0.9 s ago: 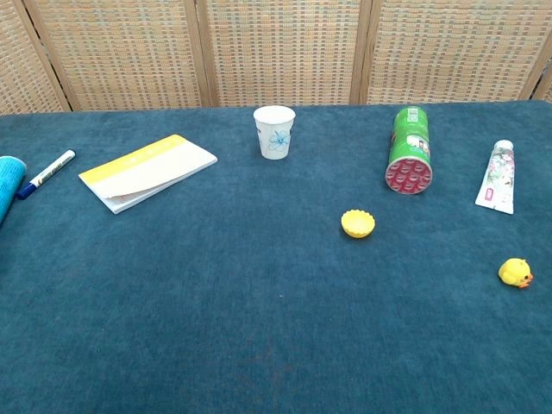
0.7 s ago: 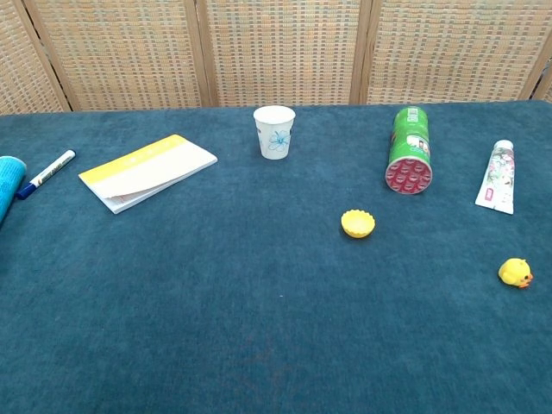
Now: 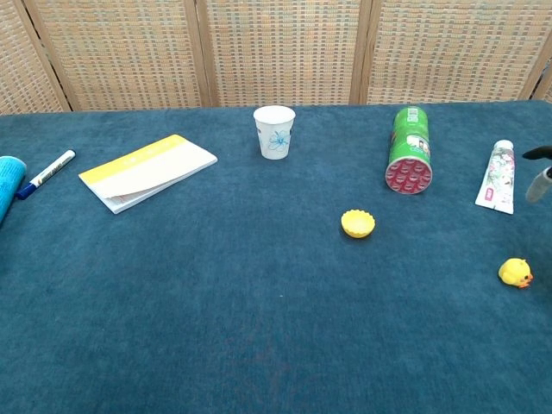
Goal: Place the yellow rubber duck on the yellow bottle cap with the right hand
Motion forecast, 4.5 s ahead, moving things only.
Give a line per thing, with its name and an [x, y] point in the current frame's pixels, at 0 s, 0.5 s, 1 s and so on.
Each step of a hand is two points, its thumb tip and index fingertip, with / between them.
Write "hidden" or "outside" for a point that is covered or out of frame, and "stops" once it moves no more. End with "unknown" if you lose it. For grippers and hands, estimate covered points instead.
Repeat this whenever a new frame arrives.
yellow rubber duck: [516, 273] [516, 273] [516, 273] [513, 268] [480, 241] [385, 199] [359, 213] [358, 217] stops
right robot hand: [550, 241]/[530, 199] [538, 275]/[506, 238] [524, 284]/[493, 255] [517, 279]/[495, 263] [486, 253]/[462, 237] [388, 209]/[371, 198] [363, 221]/[346, 210] [366, 222]/[329, 184] [432, 216]/[382, 144] [527, 205]/[477, 109]

